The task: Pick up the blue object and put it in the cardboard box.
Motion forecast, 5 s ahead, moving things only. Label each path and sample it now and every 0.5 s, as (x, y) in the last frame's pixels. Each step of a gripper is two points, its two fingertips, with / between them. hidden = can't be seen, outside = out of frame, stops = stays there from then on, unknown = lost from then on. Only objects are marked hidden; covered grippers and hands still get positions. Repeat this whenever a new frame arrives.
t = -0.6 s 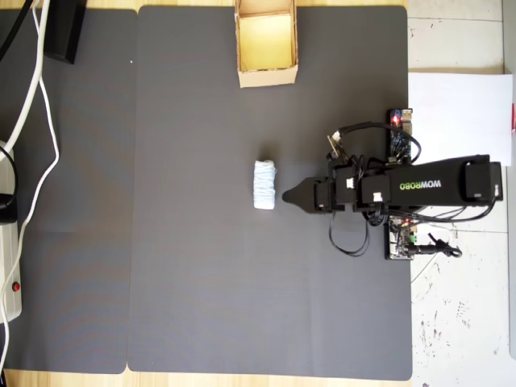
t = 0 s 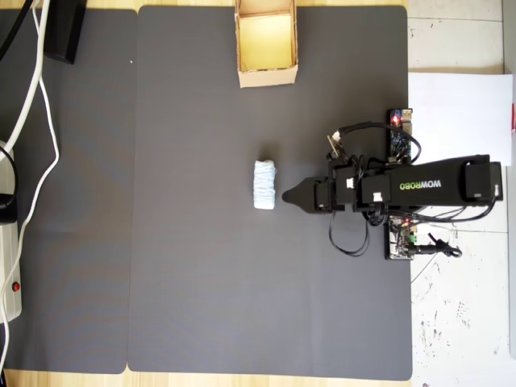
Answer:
black robot gripper: (283, 197)/(285, 197) (283, 197)/(285, 197) (283, 197)/(285, 197) (283, 196)/(285, 196) (281, 193)/(284, 193) (276, 191)/(285, 191) (270, 189)/(287, 189) (260, 187)/(286, 188) (251, 187)/(273, 187) (241, 187)/(267, 188) (247, 188)/(270, 188)

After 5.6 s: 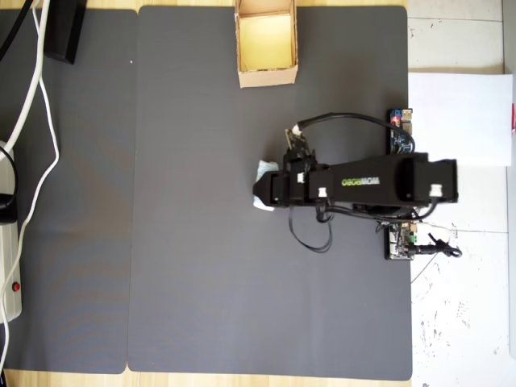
light blue yarn spool: (266, 186) (272, 161) (272, 135) (265, 89) (263, 64) (260, 40) (258, 15) stops
black robot gripper: (254, 189)/(273, 189) (260, 163)/(278, 166) (261, 134)/(279, 141) (255, 82)/(272, 95) (253, 67)/(270, 83) (252, 52)/(268, 70) (250, 36)/(267, 58) (253, 106)/(262, 116) (259, 168)/(262, 169) (275, 196)/(278, 196) (282, 199)/(285, 199)

